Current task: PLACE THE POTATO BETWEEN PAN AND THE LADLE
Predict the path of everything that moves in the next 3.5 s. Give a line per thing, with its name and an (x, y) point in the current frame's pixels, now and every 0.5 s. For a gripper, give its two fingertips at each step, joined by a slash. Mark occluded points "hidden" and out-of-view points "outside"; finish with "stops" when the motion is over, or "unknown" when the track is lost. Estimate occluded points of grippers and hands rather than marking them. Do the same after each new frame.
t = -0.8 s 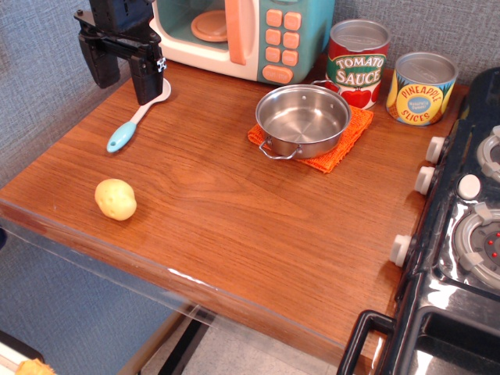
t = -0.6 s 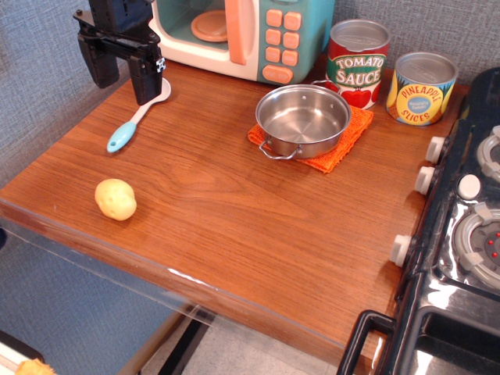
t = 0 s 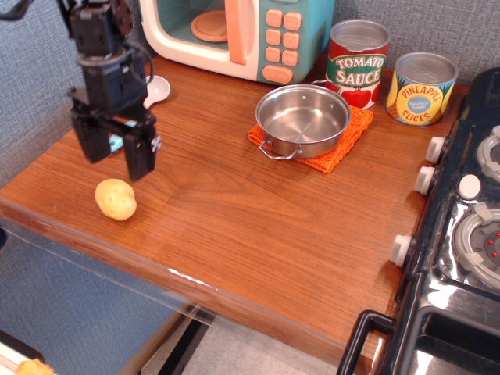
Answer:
yellow potato: (116, 199) (121, 205) (132, 198) (150, 164) (173, 113) (194, 101) (197, 103) (199, 77)
black robot gripper: (98, 157)/(139, 176) (95, 198)/(139, 221) (109, 197)/(154, 218) (128, 166)/(173, 184) (151, 117)/(195, 131) (172, 104)/(214, 118) (174, 106)/(216, 120) (178, 81)/(220, 93)

